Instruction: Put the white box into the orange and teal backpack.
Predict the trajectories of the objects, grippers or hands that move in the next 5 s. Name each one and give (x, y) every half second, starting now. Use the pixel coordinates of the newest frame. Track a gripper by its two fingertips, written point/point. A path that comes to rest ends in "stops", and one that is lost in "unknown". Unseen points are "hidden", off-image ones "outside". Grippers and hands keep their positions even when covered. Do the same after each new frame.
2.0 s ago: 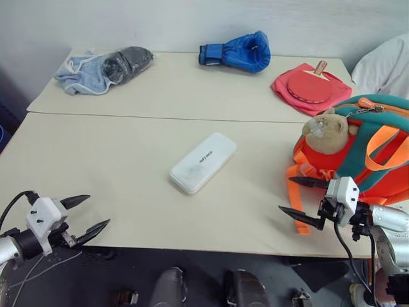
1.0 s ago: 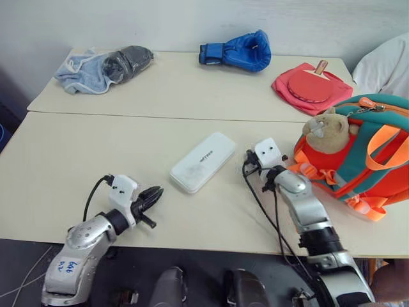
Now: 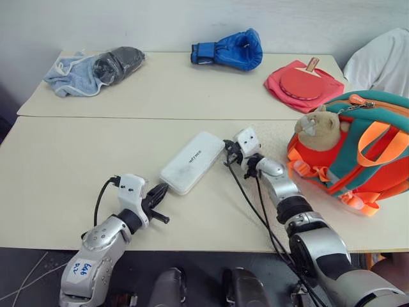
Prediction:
white box: (192, 163) (189, 162) (192, 161) (203, 171) (202, 171) (202, 171) (205, 175) (206, 182) (207, 182) (201, 179) (201, 183)
left gripper: (166, 184)/(169, 185) (155, 179)/(157, 180) (162, 150)/(164, 152) (206, 149)/(208, 152) (171, 141)/(172, 143) (159, 179)/(160, 182) (166, 178)/(167, 180) (166, 174)/(165, 178) (171, 168)/(161, 176) (190, 169)/(178, 175) (192, 179)/(182, 182)
right gripper: (225, 140)/(224, 142) (212, 172)/(211, 175) (210, 179)/(209, 182) (197, 187)/(196, 189) (235, 182)/(235, 185) (246, 157)/(245, 160) (242, 166)/(242, 169) (247, 185)/(247, 188) (250, 186)/(250, 189) (242, 184)/(242, 187) (251, 192)/(249, 197)

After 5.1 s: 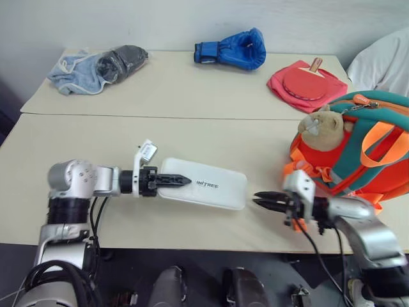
white box: (202, 184) (199, 176) (201, 169) (171, 150) (140, 133) (120, 123) hidden hidden hidden hidden hidden
orange and teal backpack: (362, 148) (362, 148) (358, 146) (327, 146) (287, 146) (257, 147) (260, 147) (264, 149) (265, 152) (265, 150) (263, 146)
beige plush keychain: (323, 130) (323, 130) (318, 129) (288, 138) (249, 150) (215, 159) (217, 162) (218, 164) (217, 165) (217, 163) (203, 138)
left gripper: (192, 181)/(181, 184) (186, 182)/(179, 182) (187, 175)/(180, 176) (160, 158)/(154, 162) (131, 144)/(126, 150) (113, 134)/(107, 143) (185, 136)/(181, 144) (234, 136)/(231, 146) (192, 126)/(190, 154) (203, 147)/(205, 184) (195, 132)/(202, 150)
right gripper: (254, 194)/(252, 200) (378, 193)/(350, 210) (342, 166)/(318, 178) (301, 165)/(288, 171) (270, 172)/(262, 178) (243, 179)/(238, 185) (244, 180)/(239, 186) (245, 182)/(240, 187) (245, 184)/(240, 189) (245, 178)/(240, 184) (242, 175)/(236, 180)

